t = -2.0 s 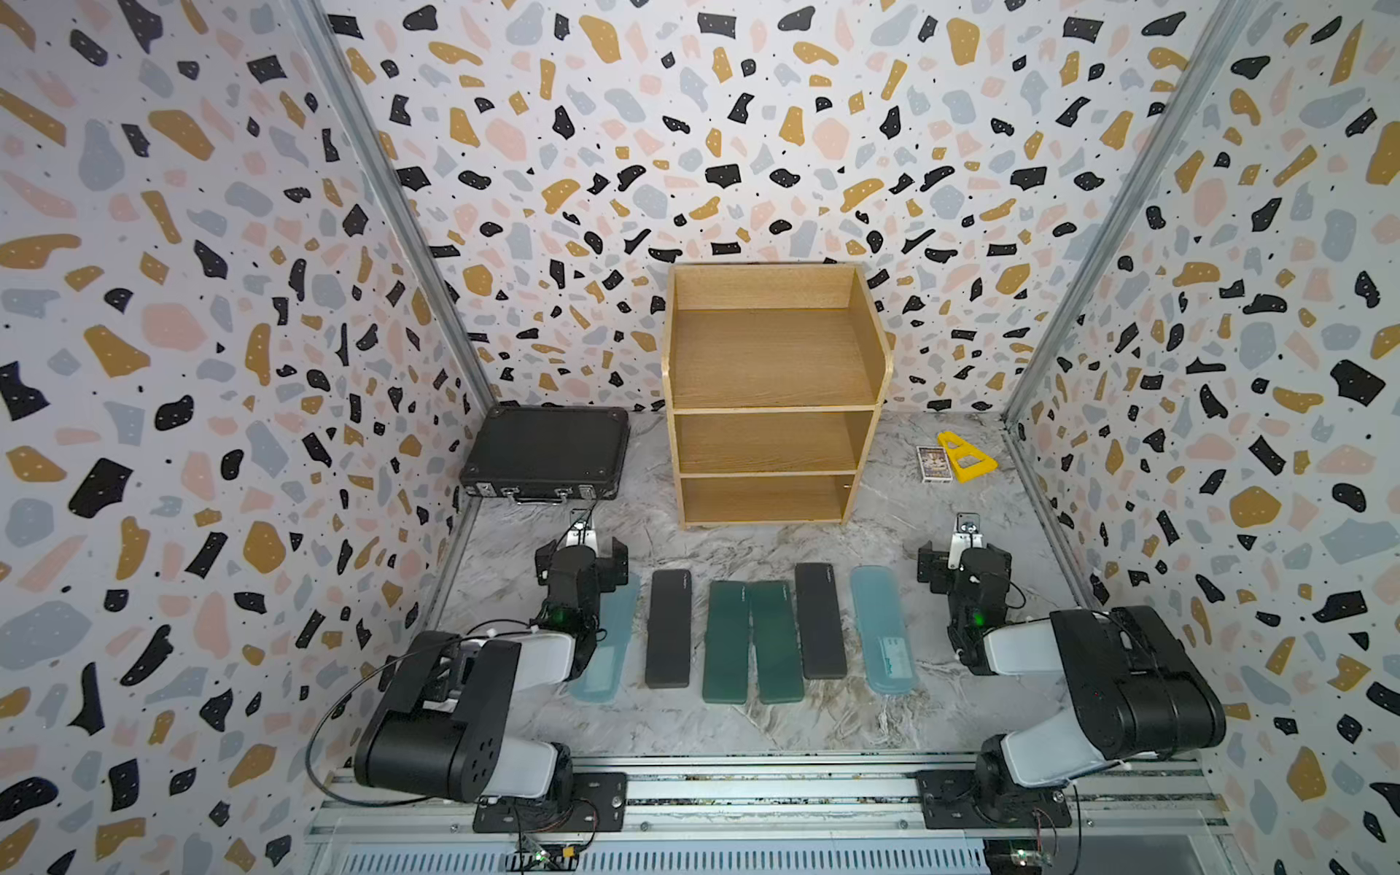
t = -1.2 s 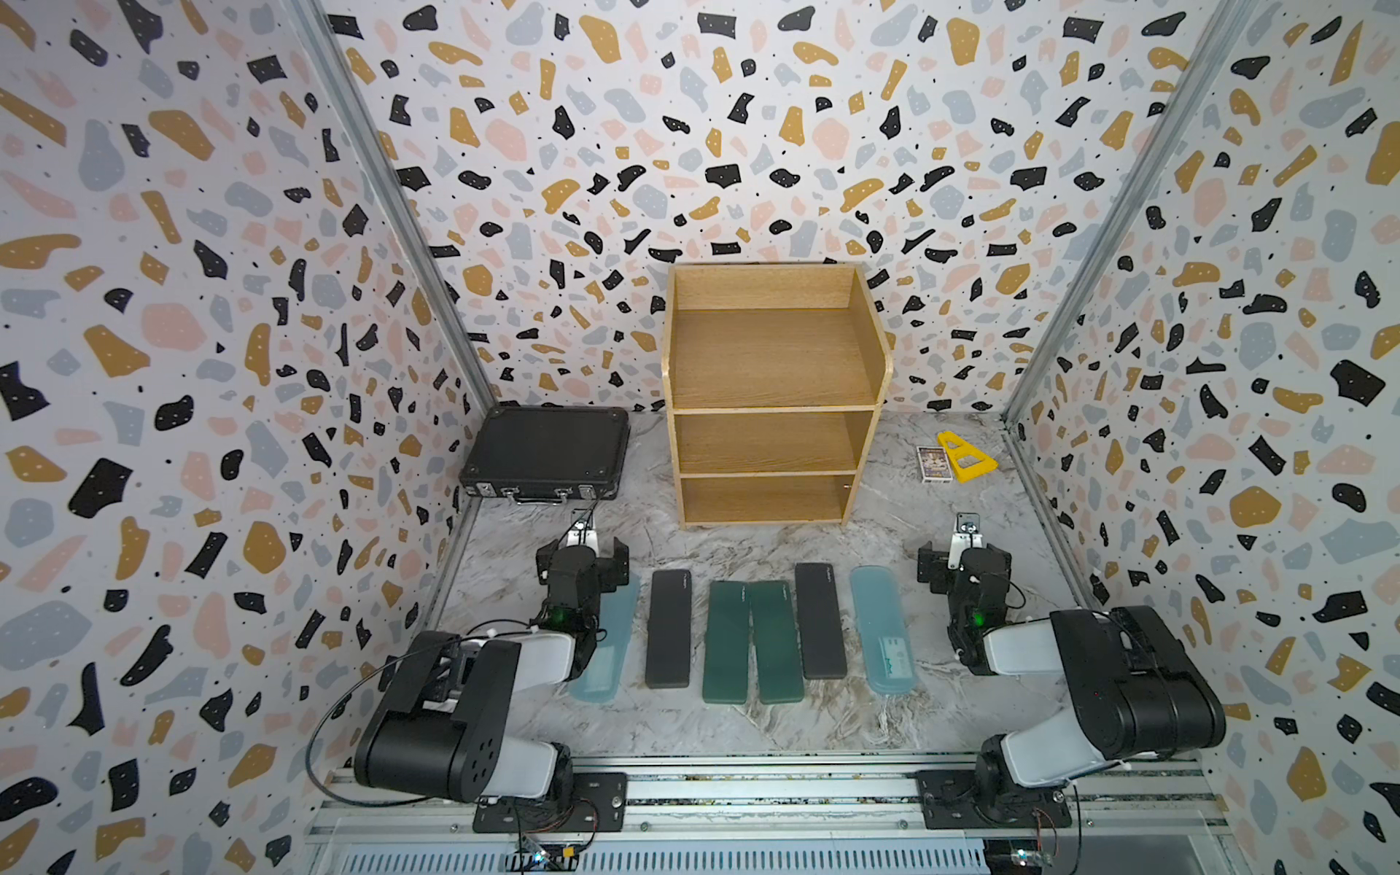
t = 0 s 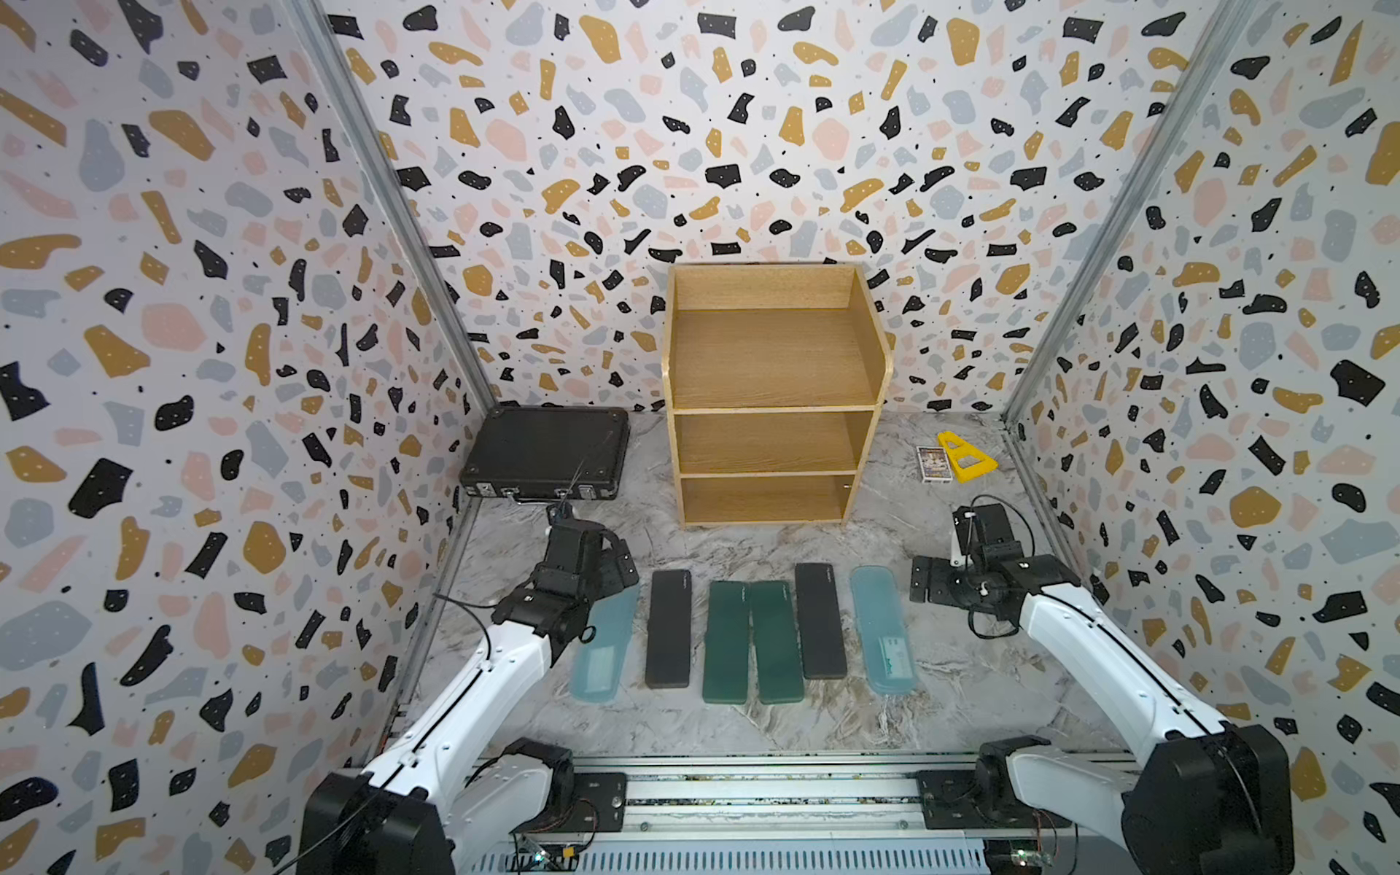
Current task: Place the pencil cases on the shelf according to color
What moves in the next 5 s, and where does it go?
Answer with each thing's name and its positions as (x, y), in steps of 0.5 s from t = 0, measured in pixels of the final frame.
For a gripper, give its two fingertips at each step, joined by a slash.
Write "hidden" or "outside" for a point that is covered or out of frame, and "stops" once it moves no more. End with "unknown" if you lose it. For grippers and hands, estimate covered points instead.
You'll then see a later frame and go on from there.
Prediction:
light blue pencil case: (882, 630) (882, 630) (882, 630) (881, 629) (880, 628) (883, 625) (892, 619) (890, 573) (880, 530) (855, 472) (840, 421)
robot's right gripper: (910, 581)/(966, 593) (889, 610)/(942, 618) (858, 628)/(912, 631) (852, 635)/(905, 637) (852, 642)/(903, 642) (855, 639)/(897, 640) (867, 627)/(910, 627) (866, 586)/(911, 584) (857, 548)/(903, 545) (829, 488)/(875, 482) (813, 444)/(859, 440)

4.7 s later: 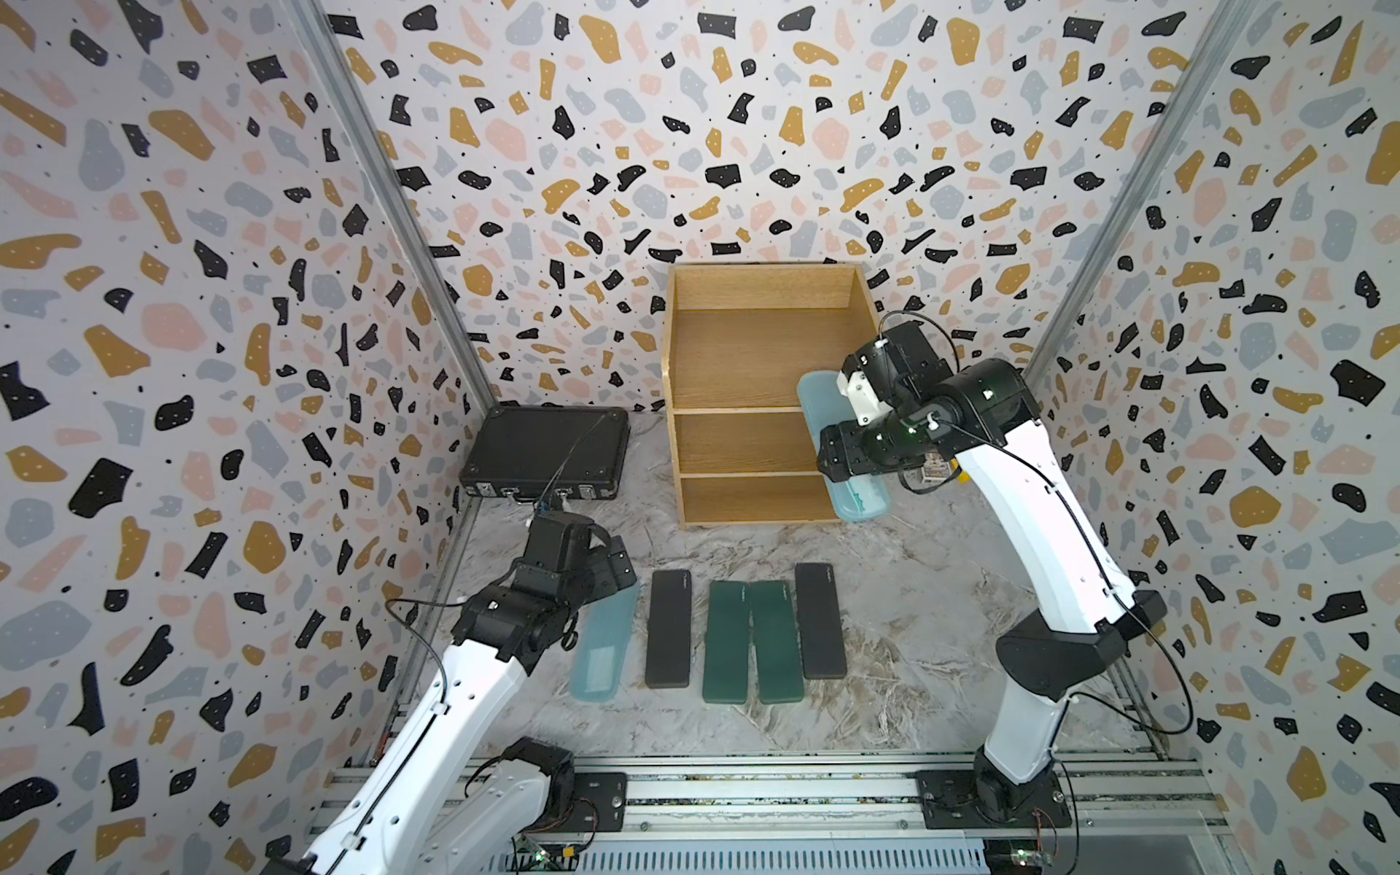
light blue pencil case: (842, 446) (838, 400) (828, 362) (817, 331) (812, 315) (815, 322) (809, 350) stops
robot's left gripper: (565, 573)/(623, 551) (568, 570)/(626, 550) (575, 562)/(632, 543) (586, 558)/(641, 539) (592, 560)/(646, 542) (594, 562)/(648, 544) (595, 562)/(649, 545) (593, 556)/(647, 539) (584, 550)/(639, 532) (571, 584)/(629, 566) (580, 627)/(635, 612)
robot's right gripper: (814, 459)/(860, 454) (815, 426)/(860, 423) (803, 373)/(846, 370) (794, 347)/(837, 345) (793, 331)/(834, 330) (796, 338)/(838, 337) (782, 359)/(833, 355) (786, 345)/(840, 337) (842, 367)/(894, 356) (863, 501)/(915, 489) (837, 584)/(878, 576)

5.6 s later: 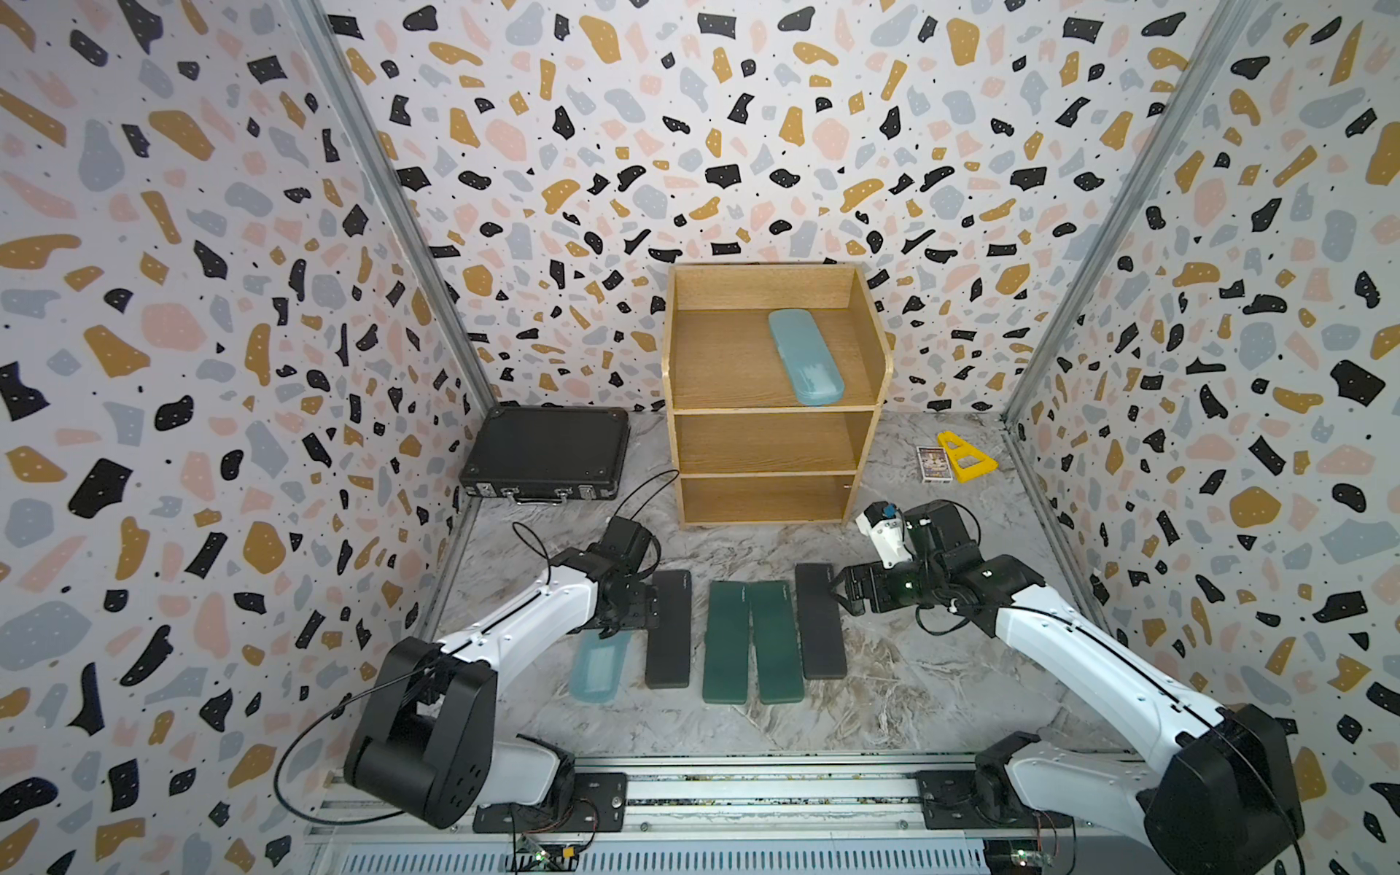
light blue pencil case: (604, 637) (604, 637) (608, 629) (624, 629) (634, 632) (640, 632) (645, 629) (646, 613) (656, 584) (685, 531) (708, 501)
robot's left gripper: (590, 616)/(646, 610) (588, 623)/(643, 617) (601, 616)/(650, 610) (599, 603)/(654, 596) (610, 621)/(664, 610) (616, 622)/(667, 612) (622, 617)/(662, 609) (621, 611)/(662, 603) (638, 569)/(682, 564) (667, 501)/(713, 498) (696, 483)/(741, 481)
robot's right gripper: (825, 588)/(864, 581) (825, 588)/(864, 581) (826, 586)/(863, 578) (825, 587)/(862, 579) (826, 587)/(863, 578) (826, 587)/(864, 579) (827, 586)/(864, 578) (830, 586)/(867, 579) (834, 585)/(872, 577) (830, 584)/(867, 577) (794, 561)/(816, 556)

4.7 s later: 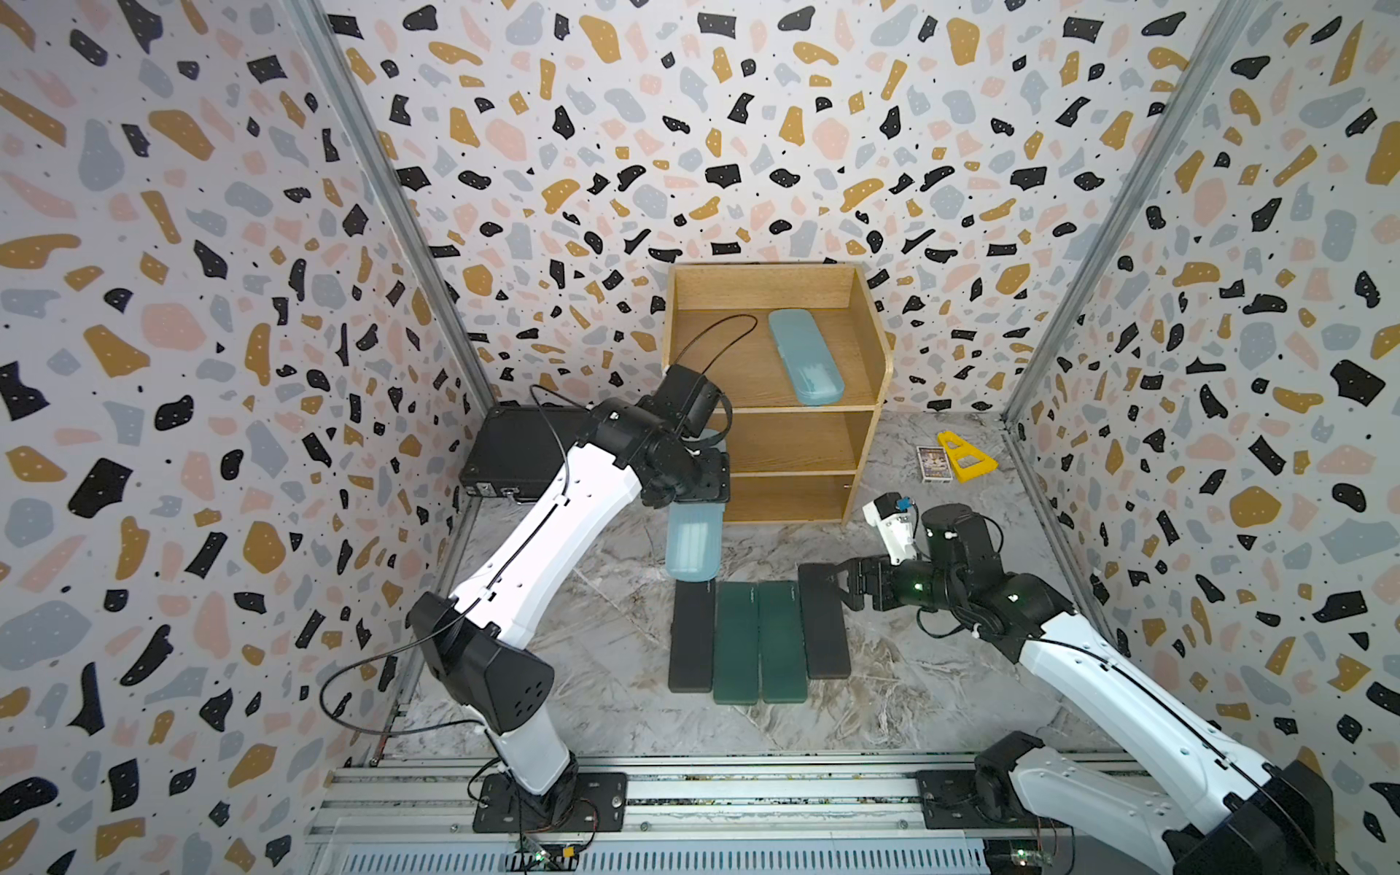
light blue pencil case: (698, 505) (715, 499) (723, 495) (726, 489) (729, 483) (731, 481) (724, 494) (739, 435) (728, 404) (735, 369) (738, 359)
robot's left gripper: (682, 488)/(728, 485) (700, 481)/(745, 478) (707, 481)/(751, 477) (713, 478)/(757, 475) (716, 466)/(761, 464) (715, 468)/(760, 466) (709, 473)/(754, 471) (720, 415)/(765, 412) (707, 387)/(750, 380) (718, 348)/(761, 344) (714, 333)/(755, 331)
robot's right gripper: (816, 573)/(848, 568) (776, 554)/(796, 548) (729, 550)/(755, 544) (727, 530)/(743, 527) (723, 512)/(741, 509) (728, 507)/(755, 501) (757, 522)/(787, 514) (808, 554)/(838, 543) (796, 587)/(829, 575) (774, 589)/(806, 575) (778, 597)/(808, 583)

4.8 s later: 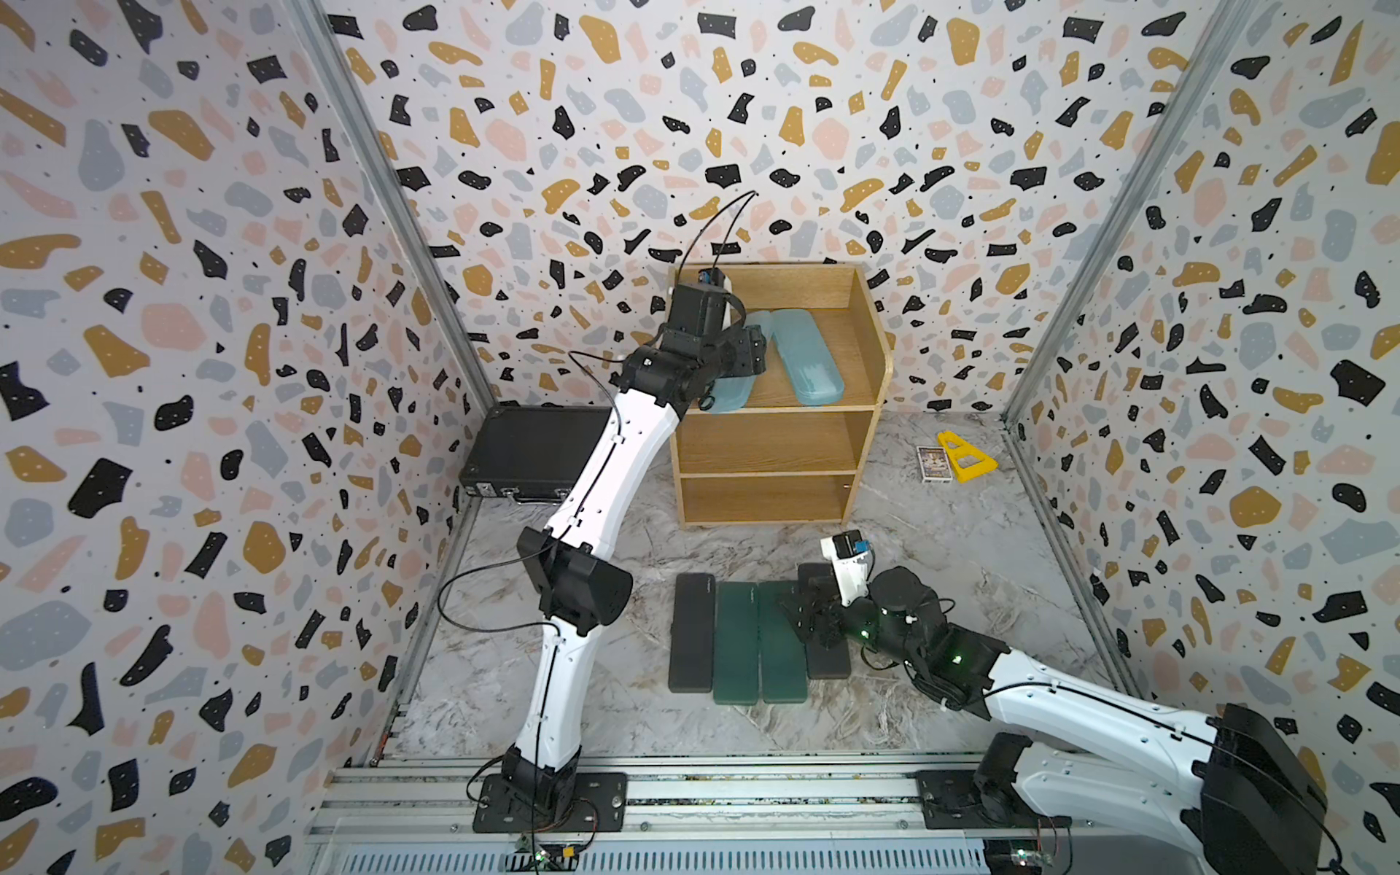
robot's left gripper: (720, 337)/(760, 335) (714, 329)/(755, 327) (713, 331)/(758, 332) (711, 333)/(765, 335) (721, 316)/(776, 319) (726, 310)/(786, 326) (658, 410)/(723, 420) (663, 499)/(720, 502) (659, 560)/(713, 559) (646, 603)/(700, 599) (642, 620)/(695, 613)
robot's right gripper: (777, 597)/(807, 584) (783, 598)/(815, 583) (813, 595)/(849, 577) (828, 604)/(867, 583) (837, 606)/(877, 582) (852, 607)/(899, 585) (846, 586)/(903, 571) (831, 555)/(878, 548) (822, 612)/(875, 607) (805, 630)/(857, 624) (808, 633)/(860, 628)

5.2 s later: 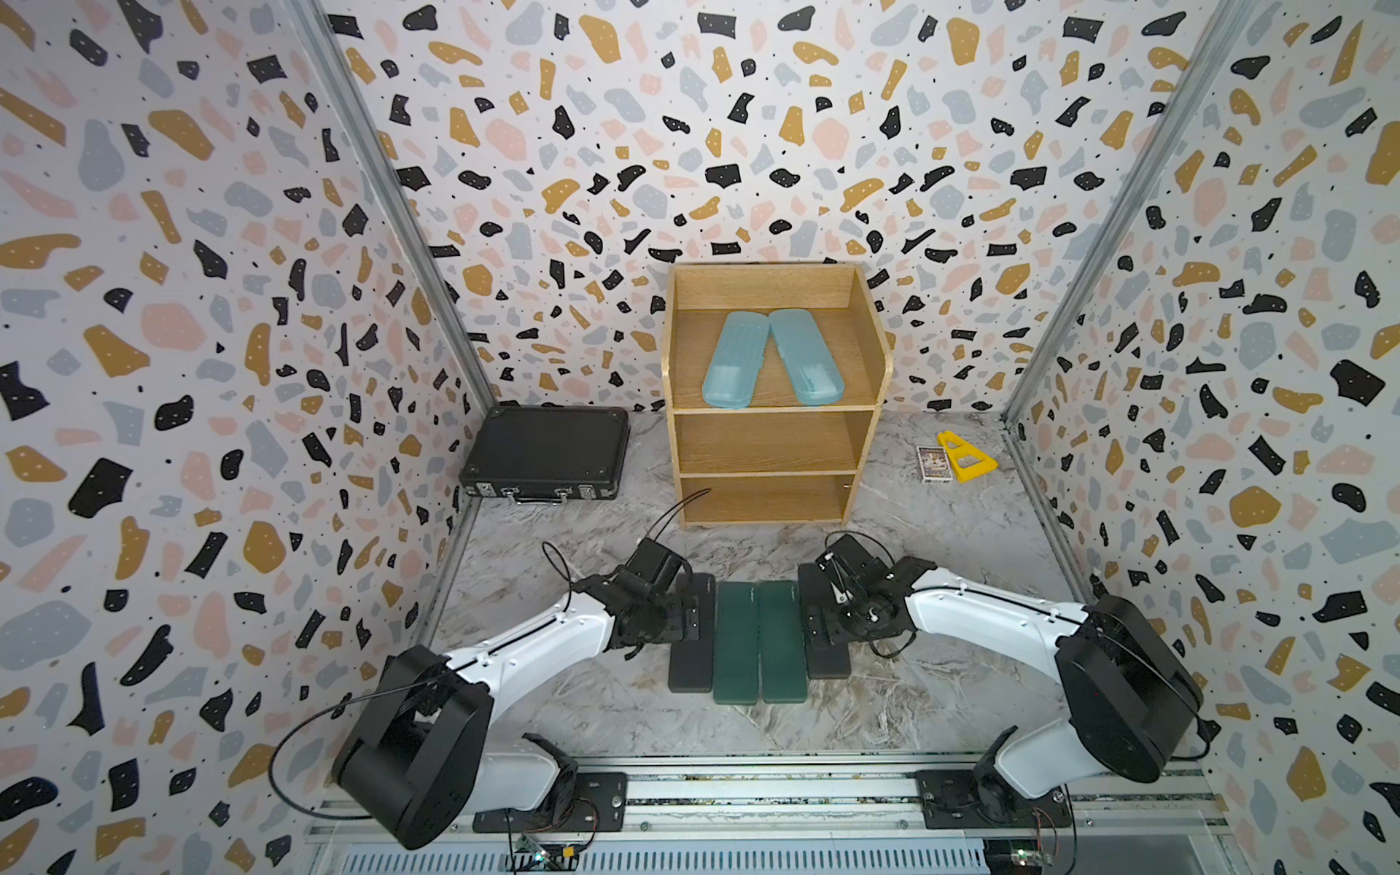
dark grey pencil case: (825, 621) (832, 618) (835, 617) (836, 615) (836, 613) (833, 586) (824, 535) (816, 488) (810, 463) (803, 445) (803, 442)
robot's right gripper: (809, 631)/(860, 626) (820, 623)/(872, 619) (812, 639)/(862, 633) (821, 660)/(871, 653) (826, 656)/(862, 650) (832, 640)/(869, 633) (801, 573)/(840, 566) (803, 525)/(842, 520) (794, 503)/(831, 498) (789, 484)/(826, 479) (791, 482)/(828, 477)

